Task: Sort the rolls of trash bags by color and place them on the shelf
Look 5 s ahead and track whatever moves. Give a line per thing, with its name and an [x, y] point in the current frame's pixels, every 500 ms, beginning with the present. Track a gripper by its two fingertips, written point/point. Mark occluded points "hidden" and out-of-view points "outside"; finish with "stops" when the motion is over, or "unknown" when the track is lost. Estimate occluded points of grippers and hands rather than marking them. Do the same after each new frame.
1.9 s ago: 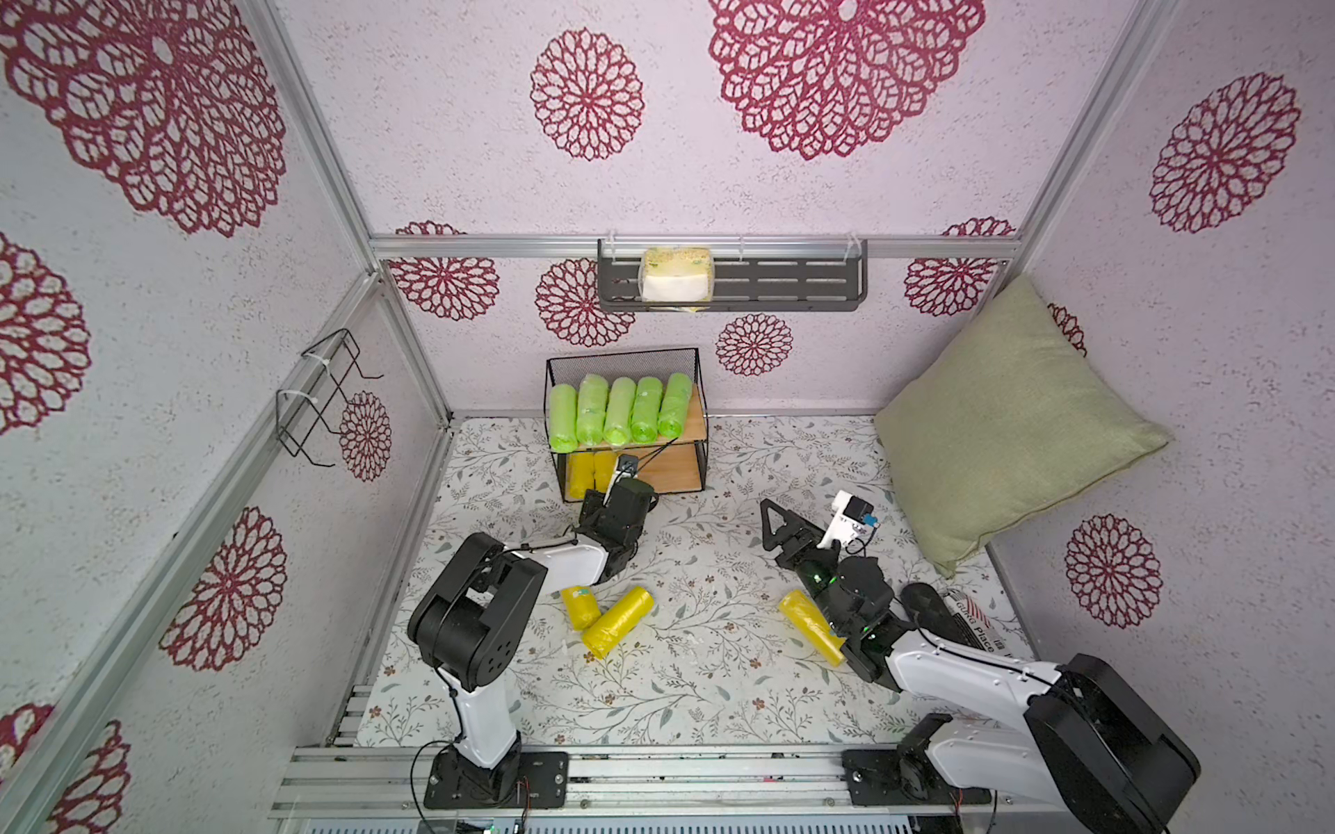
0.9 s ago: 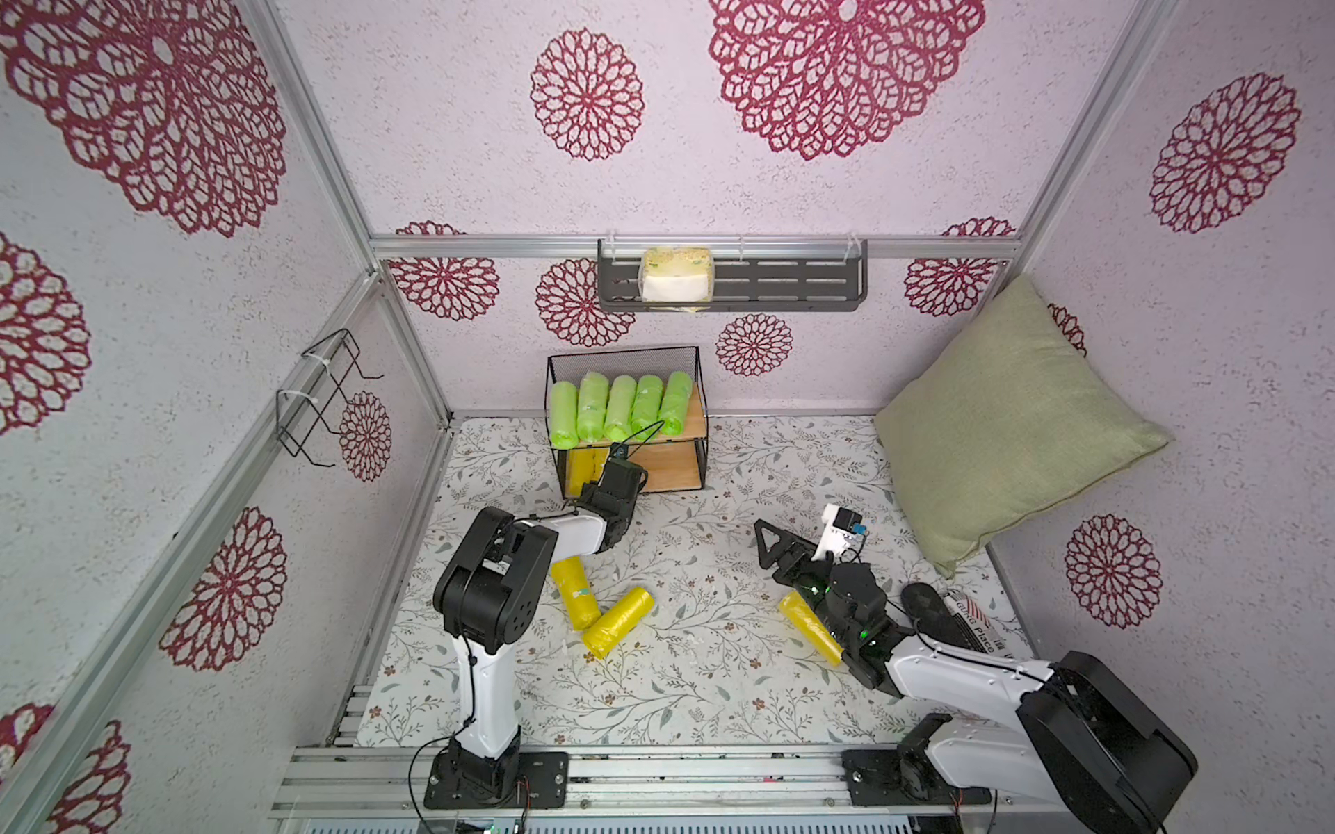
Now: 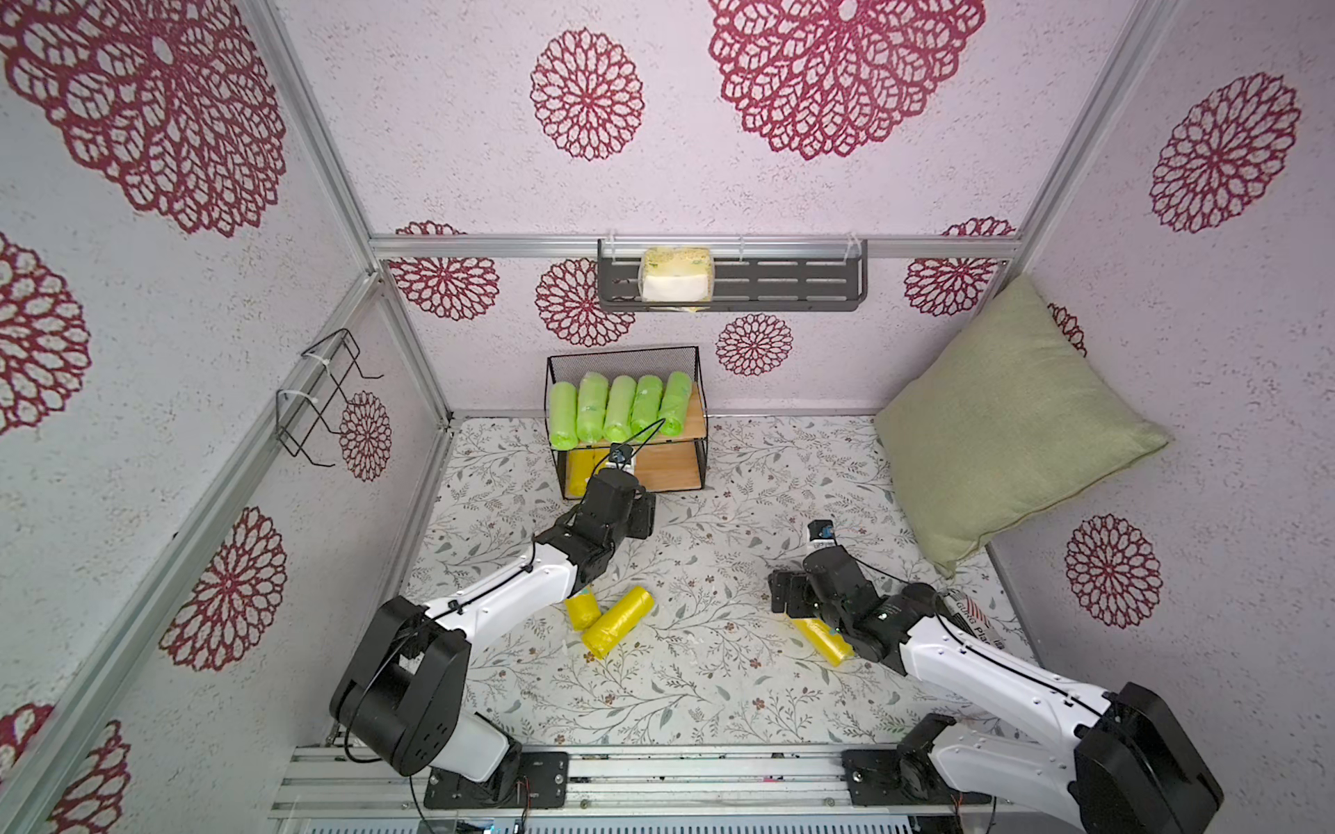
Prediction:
yellow trash bag roll: [820, 630] [816, 630] [813, 614] [790, 563] [765, 516] [755, 498] [737, 493] [704, 498] [678, 486] [653, 474] [632, 465]
robot's left gripper: [617, 494]/[650, 498] [622, 502]/[657, 506] [623, 504]/[658, 508] [644, 509]/[681, 508] [711, 509]/[735, 507] [728, 509]/[748, 508] [739, 506]/[747, 506] [682, 521]/[697, 520] [641, 498]/[660, 499] [629, 486]/[647, 487] [625, 485]/[652, 487]
robot's right gripper: [770, 580]/[818, 579] [774, 613]/[824, 607] [791, 605]/[819, 602] [777, 538]/[791, 543] [763, 487]/[769, 494] [763, 469]/[764, 477] [761, 462]/[760, 472] [784, 472]/[793, 487] [790, 487]/[806, 503] stops

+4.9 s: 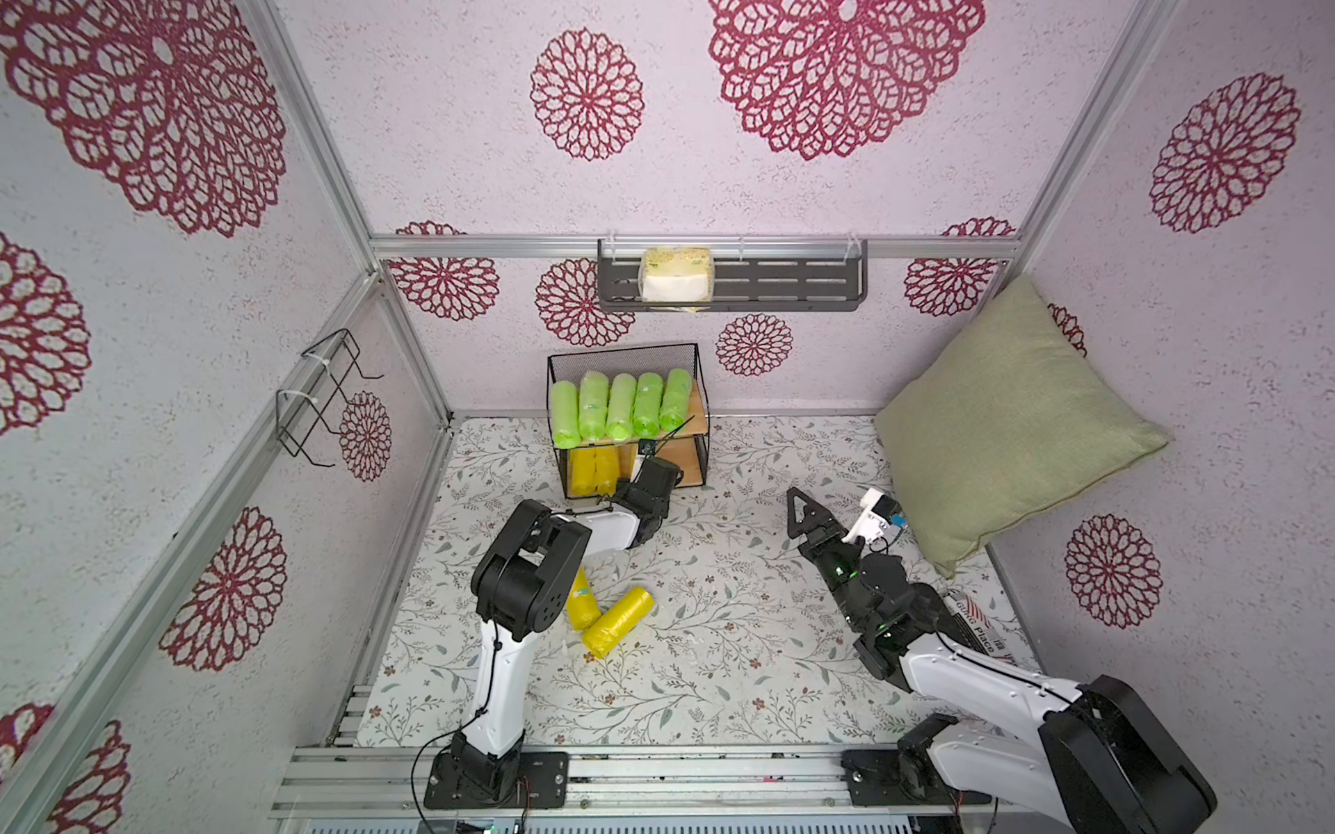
yellow trash bag roll: [617, 621] [617, 621] [617, 621] [617, 621] [617, 621] [617, 621] [617, 621] [617, 621] [616, 621] [630, 615] [671, 588]
robot's left gripper: [626, 486]/[652, 487] [623, 488]/[658, 491] [633, 499]/[658, 501] [627, 496]/[641, 497] [625, 486]/[642, 487] [624, 501]/[653, 503] [615, 509]/[650, 510] [591, 520]/[628, 518] [592, 518]/[630, 517] [592, 518]/[630, 517] [629, 530]/[664, 529]
robot's right gripper: [791, 490]/[807, 505] [786, 496]/[803, 511] [785, 500]/[802, 514] [782, 501]/[800, 515] [777, 505]/[795, 519] [766, 517]/[788, 528] [684, 589]/[713, 586] [636, 611]/[663, 611] [618, 598]/[645, 603] [624, 583]/[638, 589] [704, 549]/[714, 556]

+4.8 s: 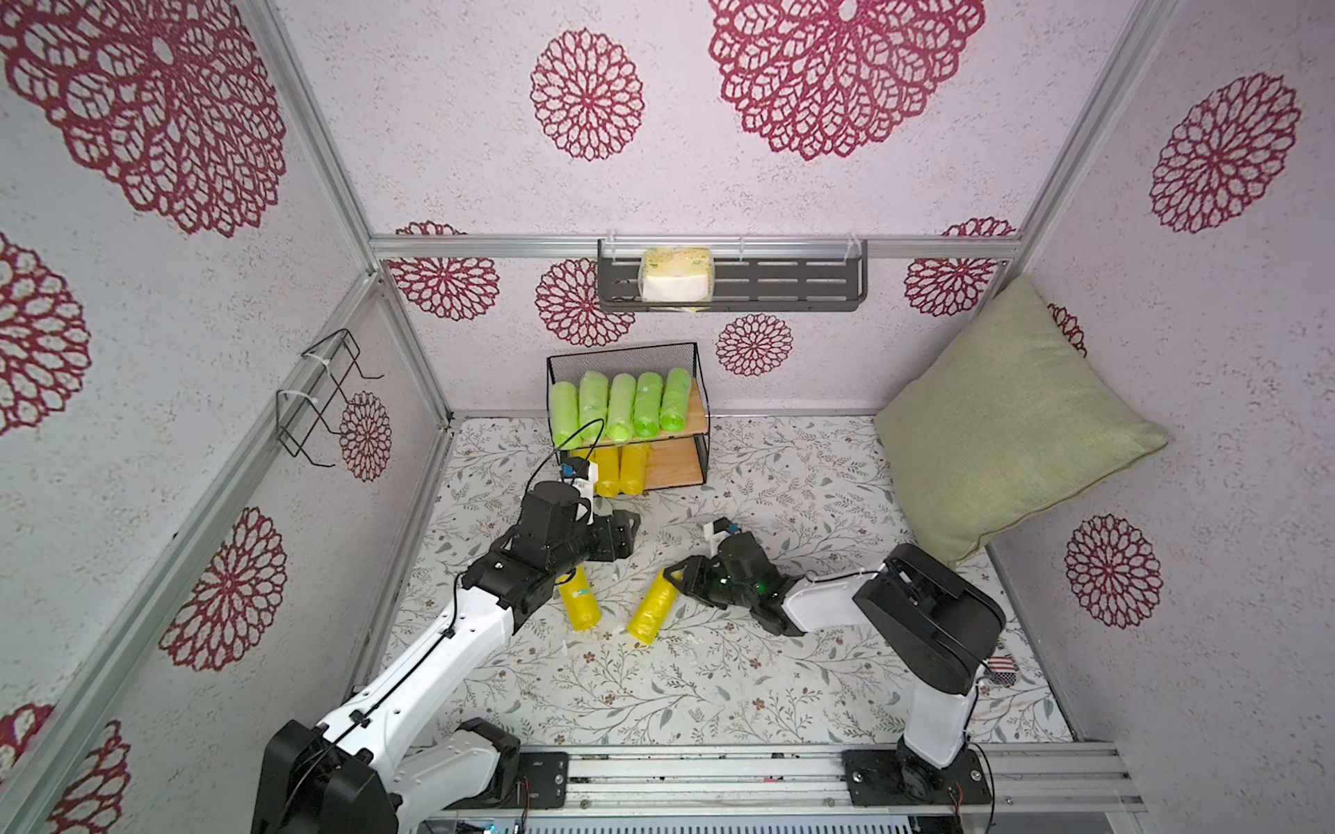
yellow trash bag roll: [655, 605] [695, 563] [719, 536] [718, 532] [716, 527] [701, 514] [670, 491] [662, 471] [660, 462] stops
robot's left gripper: [600, 519]/[639, 519] [663, 543]/[692, 542] [687, 543]/[715, 546] [700, 540]/[723, 546] [704, 535]/[718, 539] [681, 524]/[694, 526] [651, 496]/[667, 497] [659, 488]/[675, 490] [656, 481]/[673, 484] [651, 481]/[672, 484] [643, 488]/[674, 491]
robot's right gripper: [665, 572]/[677, 578] [731, 520]/[739, 527] [743, 509]/[749, 515] [744, 503]/[748, 510] [744, 499]/[747, 506] [758, 499]/[769, 515] [767, 506]/[784, 520] [768, 509]/[786, 524] stops

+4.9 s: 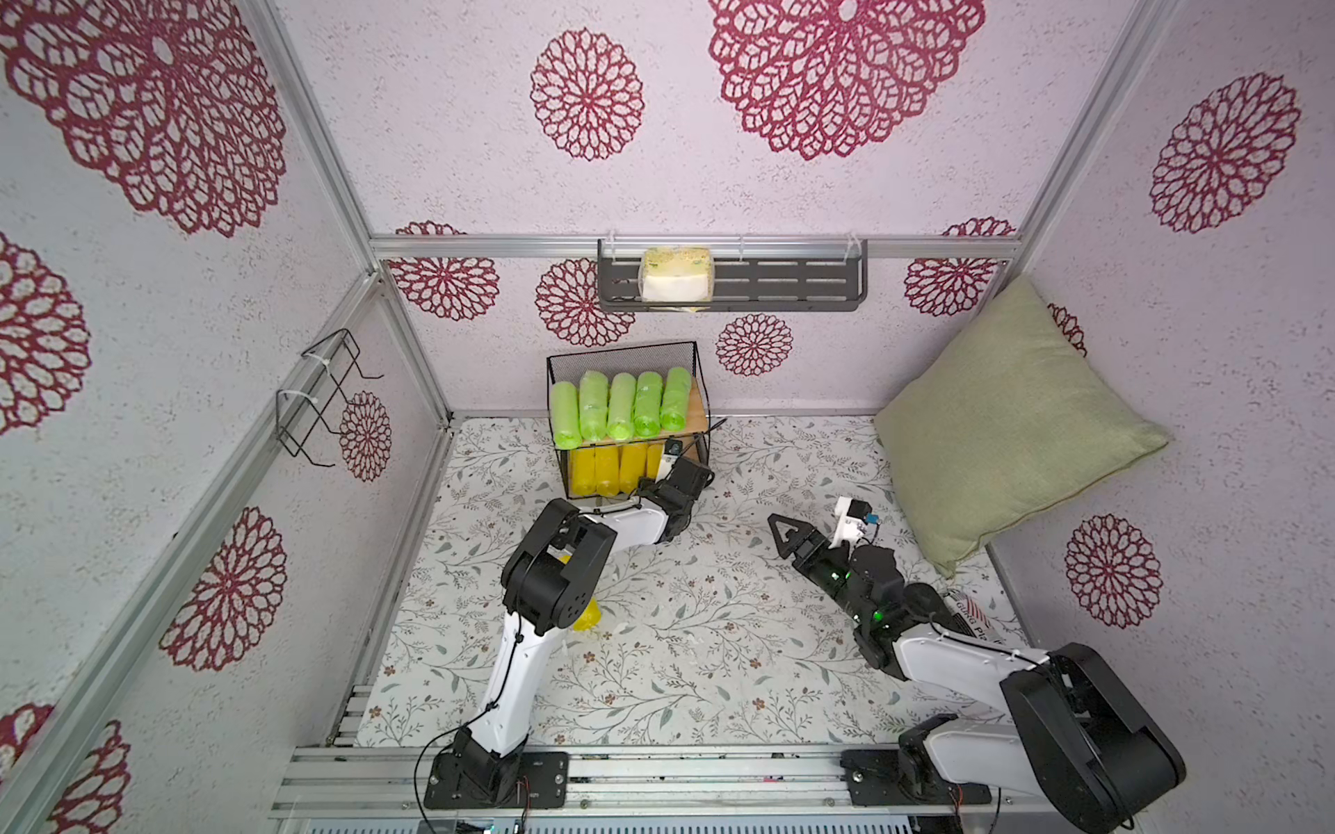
yellow trash bag roll: [576, 594] [576, 594] [576, 594] [576, 594] [576, 594] [576, 594] [576, 594] [576, 594] [576, 594] [582, 594] [612, 586]
robot's left gripper: [644, 486]/[674, 489] [643, 489]/[678, 492] [652, 506]/[670, 510] [653, 499]/[666, 502] [657, 483]/[674, 486] [650, 503]/[680, 508] [592, 533]/[634, 533] [550, 564]/[599, 554] [556, 571]/[606, 556] [551, 597]/[598, 579] [603, 572]/[629, 568]
robot's right gripper: [771, 517]/[788, 532] [771, 520]/[788, 534] [770, 524]/[787, 538] [768, 525]/[785, 539] [768, 525]/[785, 539] [766, 529]/[785, 542] [728, 527]/[761, 522] [712, 535]/[750, 527] [705, 547]/[742, 540] [697, 557]/[733, 548] [704, 563]/[739, 556]

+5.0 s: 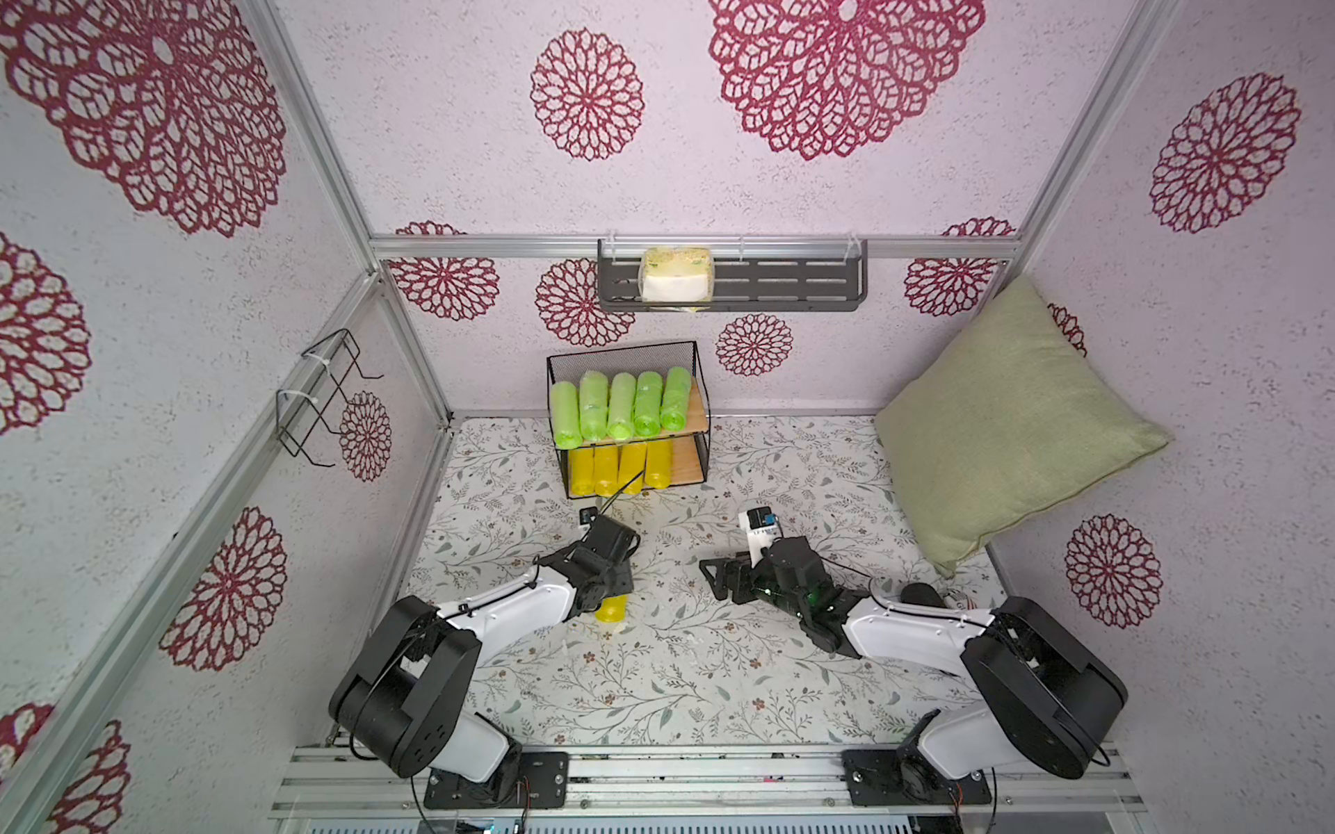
yellow trash bag roll: [611, 586] [617, 584] [616, 584] [628, 567] [659, 524] [679, 498] [688, 484] [688, 480] [686, 471] stops
robot's left gripper: [597, 577]/[624, 572] [643, 527]/[677, 527] [581, 587]/[631, 588] [601, 595]/[632, 595] [647, 538]/[668, 540] [671, 506]/[691, 508] [675, 488]/[697, 490] [675, 486]/[701, 487] [665, 498]/[702, 498] [674, 509]/[693, 514] [681, 501]/[694, 504]
robot's right gripper: [702, 564]/[737, 556] [749, 545]/[783, 546] [743, 557]/[776, 558] [734, 556]/[767, 555] [745, 546]/[780, 546] [763, 541]/[798, 544] stops

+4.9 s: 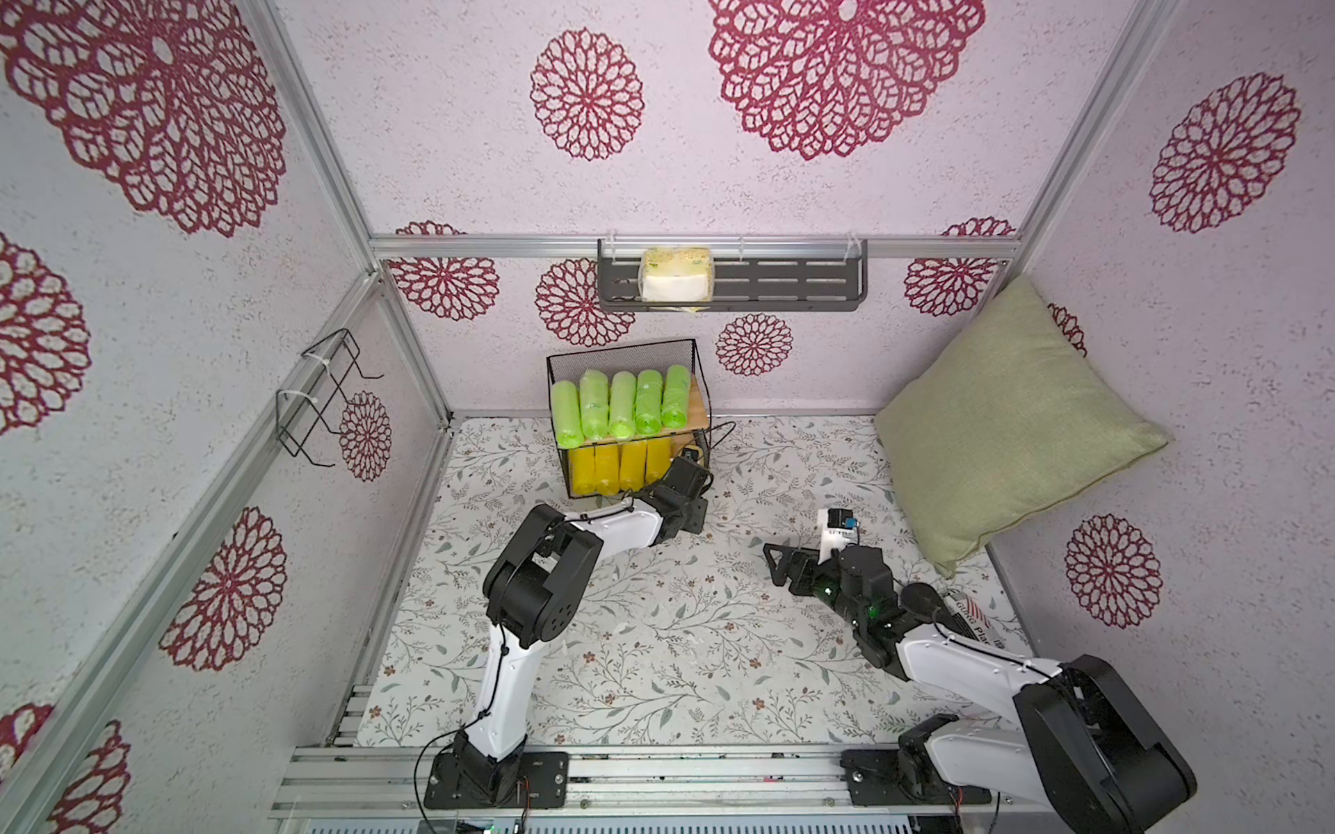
robot's left gripper: [680, 504]/[694, 508] [682, 485]/[696, 487] [675, 493]/[699, 496] [644, 488]/[676, 490] [620, 505]/[652, 506] stops
robot's right gripper: [765, 547]/[800, 551] [766, 547]/[800, 551] [753, 543]/[786, 547] [704, 504]/[734, 507] [684, 493]/[712, 496] [681, 482]/[702, 487] [687, 481]/[701, 484] [692, 481]/[705, 483] [698, 470]/[710, 471] [695, 451]/[707, 453] [701, 473]/[720, 475]

